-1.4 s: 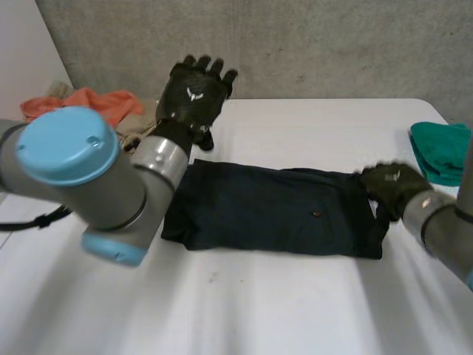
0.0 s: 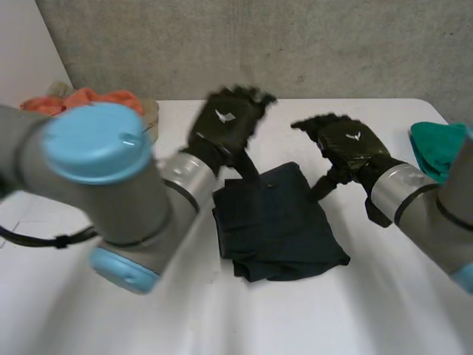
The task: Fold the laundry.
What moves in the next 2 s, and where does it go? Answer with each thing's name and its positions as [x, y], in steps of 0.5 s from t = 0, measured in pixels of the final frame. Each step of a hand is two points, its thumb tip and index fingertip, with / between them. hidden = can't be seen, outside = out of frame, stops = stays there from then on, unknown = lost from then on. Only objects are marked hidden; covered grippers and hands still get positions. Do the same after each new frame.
dark folded garment: [275, 226] [275, 226] [275, 226] [321, 155] [368, 84]
left black robot hand: [254, 183]/[273, 98] [237, 207]/[264, 148] [269, 196]/[333, 115] [282, 175]/[359, 80] [285, 157]/[367, 54]
right black robot hand: [311, 198]/[293, 126] [331, 215]/[307, 155] [295, 256]/[279, 197] [337, 182]/[323, 136] [390, 98]/[375, 64]

